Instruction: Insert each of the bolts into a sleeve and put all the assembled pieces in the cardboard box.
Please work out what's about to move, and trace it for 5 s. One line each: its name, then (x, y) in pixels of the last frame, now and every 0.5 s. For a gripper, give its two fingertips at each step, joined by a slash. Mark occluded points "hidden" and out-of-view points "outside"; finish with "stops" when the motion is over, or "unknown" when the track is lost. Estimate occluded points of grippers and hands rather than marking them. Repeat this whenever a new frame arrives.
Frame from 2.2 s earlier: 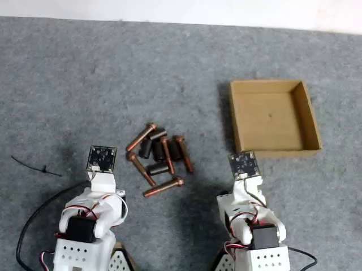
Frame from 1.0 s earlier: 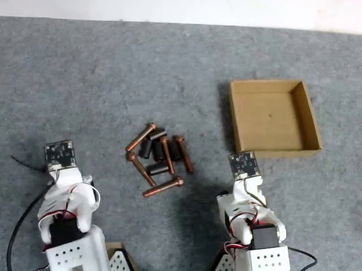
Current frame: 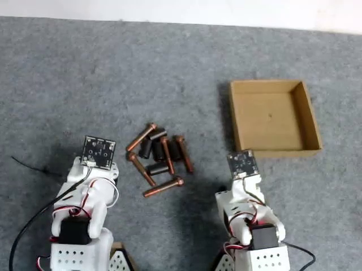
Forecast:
left gripper: (98, 152)/(103, 154) (92, 154)/(96, 154) (91, 154)/(95, 154) (82, 154)/(87, 155) (68, 156)/(72, 155) stops
right gripper: (232, 190)/(237, 189) (211, 176)/(216, 174) (172, 167)/(177, 162) (152, 166)/(159, 158) (149, 169)/(159, 156) (150, 175)/(160, 158) (150, 176)/(160, 159) (153, 175)/(161, 159) (156, 176)/(162, 161) (156, 174)/(161, 164) (156, 174)/(161, 164)

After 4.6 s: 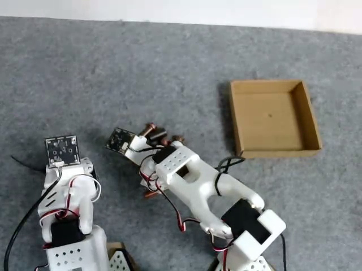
left gripper: (68, 156)/(72, 155) (68, 156)/(72, 155) (68, 156)/(72, 155) (68, 156)/(72, 155) (87, 154)/(99, 154) (107, 152)/(126, 152) (123, 150)/(145, 150) (120, 158)/(143, 156) (120, 160)/(143, 159) (122, 170)/(148, 167) (125, 177)/(150, 171)
right gripper: (156, 174)/(161, 164) (156, 174)/(161, 164) (157, 171)/(162, 162) (165, 167)/(173, 159) (176, 159)/(185, 152) (187, 151)/(198, 146) (196, 145)/(208, 140) stops

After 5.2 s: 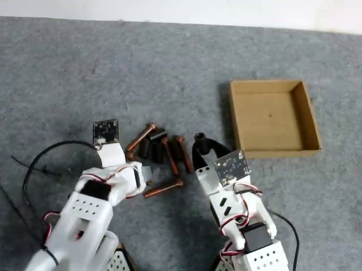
black sleeve: (202, 143) (202, 143) (202, 143) (202, 143) (202, 143) (202, 143) (201, 144) (197, 146) (180, 162) (173, 169) (173, 170)
copper bolt: (139, 168) (139, 168) (139, 168) (139, 168) (139, 168) (135, 171) (129, 172) (124, 166) (123, 157) (133, 148) (149, 138)
left gripper: (126, 177)/(150, 169) (127, 176)/(149, 169) (123, 171)/(143, 161) (123, 171)/(142, 161) (124, 171)/(141, 163) (125, 170)/(137, 165) (123, 166)/(131, 163) (117, 159)/(125, 155) (115, 148)/(123, 144) (123, 137)/(132, 133) (138, 126)/(148, 122)
right gripper: (196, 145)/(208, 140) (196, 145)/(208, 140) (196, 145)/(208, 140) (196, 145)/(208, 140) (196, 145)/(208, 140) (196, 145)/(208, 140) (194, 145)/(206, 140) (191, 147)/(202, 142) (173, 162)/(184, 156) (166, 169)/(176, 162) (166, 171)/(176, 163)

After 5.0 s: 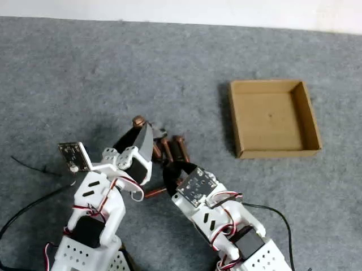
black sleeve: (173, 170) (173, 170) (173, 170) (175, 169) (175, 169) (175, 169) (175, 169) (175, 169) (175, 169) (180, 167) (186, 163)
copper bolt: (149, 138) (155, 140) (156, 142) (158, 144) (158, 145) (157, 147) (158, 148) (164, 156) (170, 163) (180, 167) (186, 165)
left gripper: (138, 126)/(148, 122) (144, 128)/(153, 124) (144, 130)/(154, 126) (146, 134)/(155, 129) (146, 136)/(155, 131) (144, 139)/(154, 133) (146, 141)/(155, 135) (153, 149)/(163, 144) (160, 157)/(170, 152) (148, 148)/(175, 141) (123, 140)/(146, 128)
right gripper: (166, 171)/(176, 163) (166, 171)/(176, 163) (166, 171)/(176, 163) (168, 170)/(178, 162) (168, 170)/(178, 162) (168, 170)/(178, 162) (168, 170)/(178, 162) (168, 170)/(178, 162) (168, 170)/(178, 162) (171, 167)/(182, 159) (178, 161)/(189, 154)

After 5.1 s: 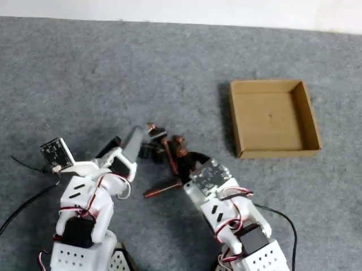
black sleeve: (187, 162) (240, 138) hidden hidden hidden hidden (266, 124) stops
copper bolt: (187, 164) (240, 139) hidden hidden hidden hidden (263, 129) stops
left gripper: (118, 138)/(139, 126) (100, 132)/(106, 133) (103, 134)/(109, 134) (106, 136)/(111, 136) (108, 137)/(112, 138) (99, 137)/(104, 137) (94, 136)/(99, 136) stops
right gripper: (179, 160)/(191, 153) (233, 133)/(245, 133) (243, 129)/(255, 130) (252, 124)/(264, 128) (251, 125)/(262, 129) (207, 145)/(219, 142) (170, 156)/(184, 149) (151, 154)/(166, 146) (151, 155)/(166, 147) stops

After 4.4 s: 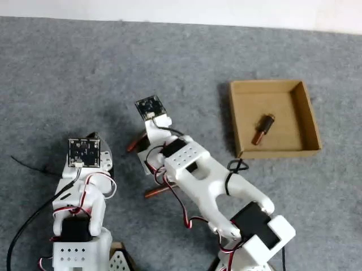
black sleeve: hidden hidden hidden hidden hidden hidden hidden hidden (180, 147) (191, 145) (202, 142)
right gripper: (152, 156)/(166, 150) (151, 156)/(166, 150) (151, 156)/(165, 150) (152, 155)/(166, 150) (152, 152)/(166, 147) (155, 151)/(167, 147) (157, 151)/(168, 147) (160, 150)/(171, 146) (172, 147)/(183, 144) (185, 145)/(197, 142) (196, 141)/(208, 138)

